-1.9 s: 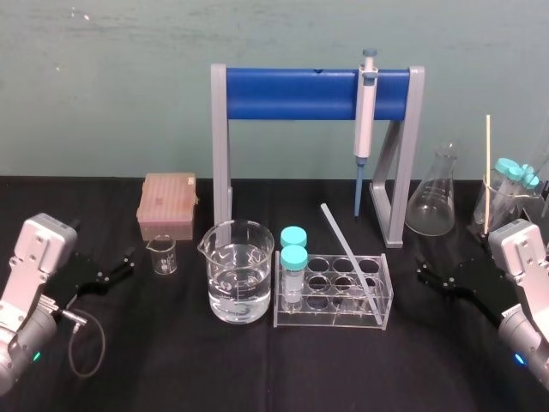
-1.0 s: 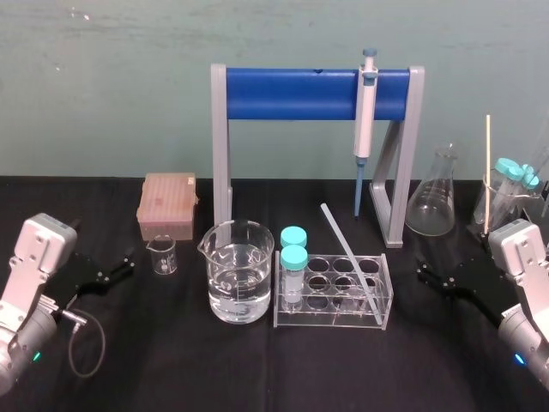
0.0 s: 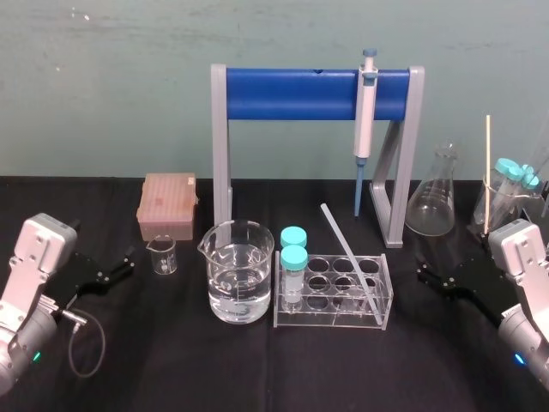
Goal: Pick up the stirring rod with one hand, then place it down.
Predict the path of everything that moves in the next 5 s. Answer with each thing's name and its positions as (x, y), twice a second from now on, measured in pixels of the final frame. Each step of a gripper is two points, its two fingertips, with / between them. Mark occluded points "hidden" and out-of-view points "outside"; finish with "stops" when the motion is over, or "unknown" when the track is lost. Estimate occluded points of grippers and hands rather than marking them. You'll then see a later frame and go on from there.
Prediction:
robot's right gripper: (417, 257)/(463, 233) (417, 257)/(463, 233) (417, 253)/(464, 229) (372, 230)/(416, 193) (334, 224)/(372, 188) (320, 229)/(351, 203) (319, 240)/(348, 217) (315, 240)/(344, 218) (316, 240)/(345, 217) (321, 235)/(339, 220) (330, 230)/(335, 226)

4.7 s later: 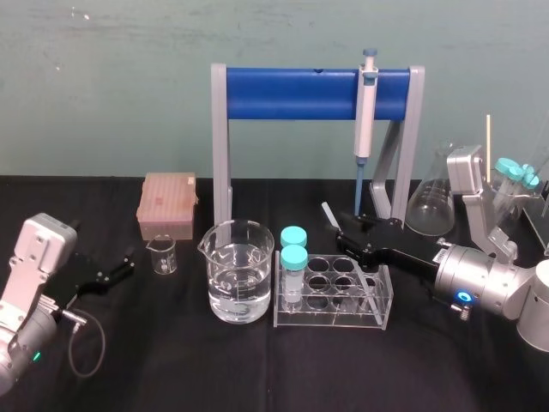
translucent white stirring rod: (353, 263) (357, 247) (360, 231) (365, 215) (380, 199) (396, 183) (399, 179) stops
robot's right gripper: (325, 232)/(337, 223) (332, 230)/(335, 228) (334, 226)/(337, 224) (350, 162)/(354, 159) (387, 111)/(391, 108) (392, 147)/(396, 144) stops

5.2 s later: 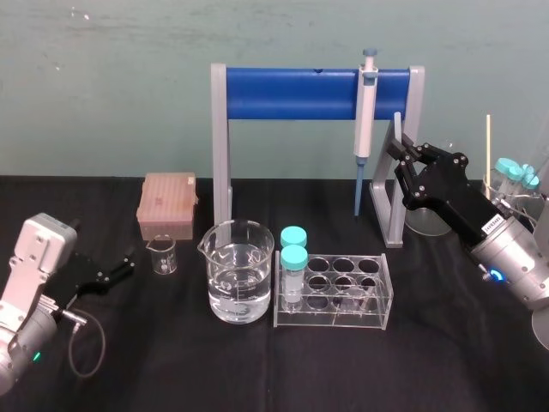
translucent white stirring rod: (398, 179) (398, 179) (398, 179) (398, 179) (396, 183) (392, 190) (373, 209) (366, 222) (360, 236) (357, 248) (357, 252)
robot's right gripper: (391, 145)/(394, 143) (391, 145)/(394, 143) (391, 145)/(394, 143) (391, 145)/(394, 143) (389, 147)/(393, 144) (382, 158)/(386, 156) (362, 176)/(365, 173) (354, 188)/(357, 186) (346, 205)/(349, 202) (341, 219)/(344, 217) (341, 219)/(344, 216)

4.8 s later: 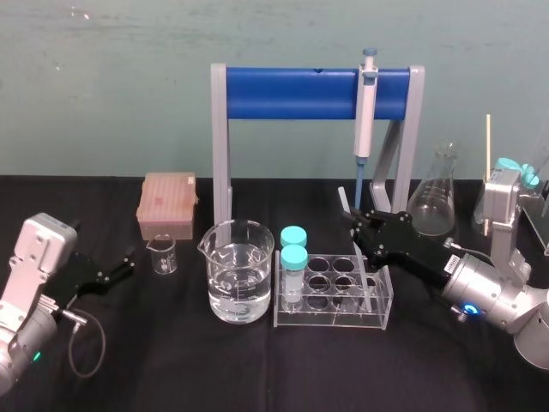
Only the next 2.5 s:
translucent white stirring rod: (357, 250) (356, 256) (355, 262) stops
robot's right gripper: (341, 219)/(344, 216) (337, 220)/(344, 212) (329, 226)/(349, 204) (327, 229)/(354, 199) (389, 173)/(431, 156) (399, 219)/(440, 208)

